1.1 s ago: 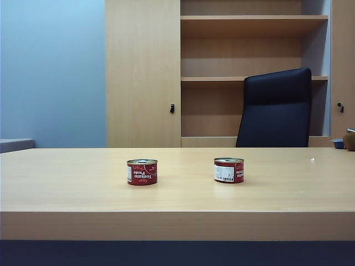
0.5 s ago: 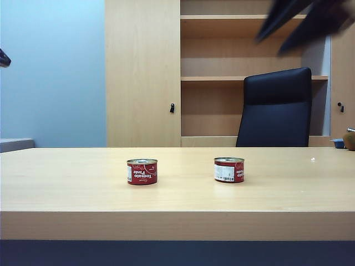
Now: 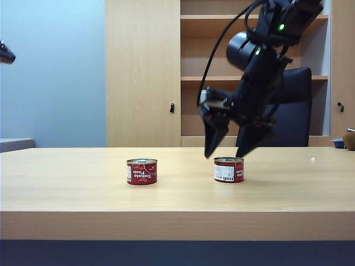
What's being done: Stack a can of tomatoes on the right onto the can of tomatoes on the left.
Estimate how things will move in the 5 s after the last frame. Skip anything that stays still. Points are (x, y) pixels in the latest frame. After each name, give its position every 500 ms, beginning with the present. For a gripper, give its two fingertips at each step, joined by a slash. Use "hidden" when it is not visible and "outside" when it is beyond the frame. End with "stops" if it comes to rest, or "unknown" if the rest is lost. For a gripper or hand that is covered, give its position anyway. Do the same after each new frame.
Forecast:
red tomato paste can with white barcode label: (229, 170) (234, 170) (223, 162) (163, 134) (146, 150) stops
robot's left gripper: (15, 61)/(15, 61) (10, 70)/(10, 70) (10, 70)/(10, 70) (16, 58)/(16, 58) (16, 58)/(16, 58) (6, 62)/(6, 62) outside outside outside outside outside
robot's right gripper: (206, 156)/(236, 158) (218, 170)/(242, 170) (218, 166)/(238, 167) (137, 133)/(158, 133) (122, 147)/(155, 145) (149, 61)/(151, 61) outside outside outside outside outside

